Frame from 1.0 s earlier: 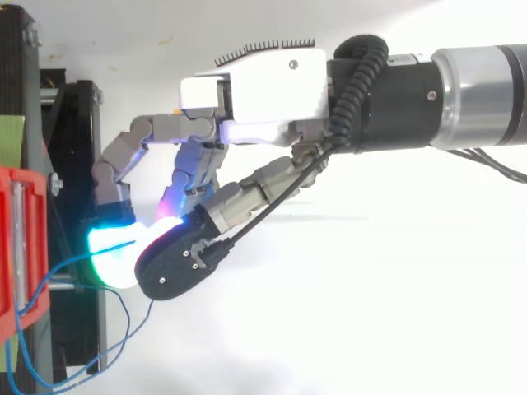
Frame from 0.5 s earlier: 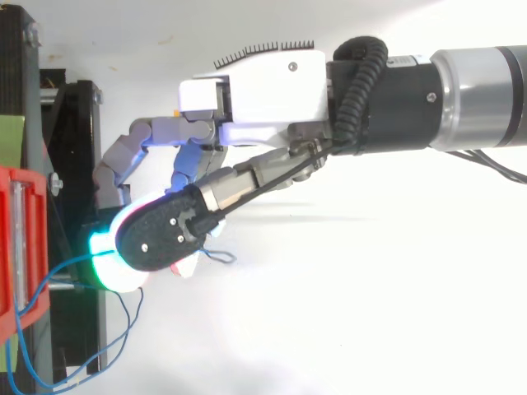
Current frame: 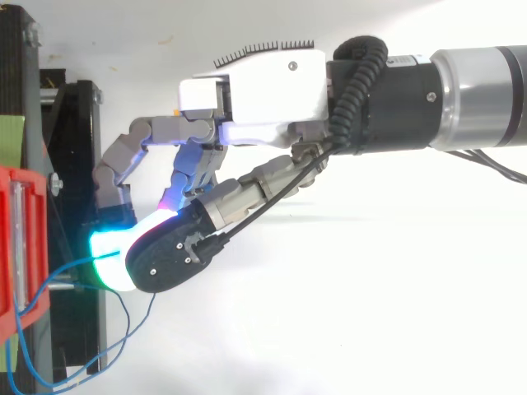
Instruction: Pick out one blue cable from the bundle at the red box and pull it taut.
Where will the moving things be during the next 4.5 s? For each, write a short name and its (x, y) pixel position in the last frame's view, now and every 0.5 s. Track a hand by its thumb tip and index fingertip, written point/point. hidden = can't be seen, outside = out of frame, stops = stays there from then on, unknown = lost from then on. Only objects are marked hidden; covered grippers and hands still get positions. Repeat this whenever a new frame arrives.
blue cable: (89, 259) (91, 262) (103, 266) (115, 269) (128, 273) (134, 275) stops
five-fingered robot hand: (132, 271)/(124, 281) (134, 277)/(124, 284) (161, 281)/(148, 283) (187, 284)/(172, 282) (213, 288)/(196, 281) (219, 287)/(200, 282) (219, 289)/(194, 283) (224, 287)/(198, 280) stops

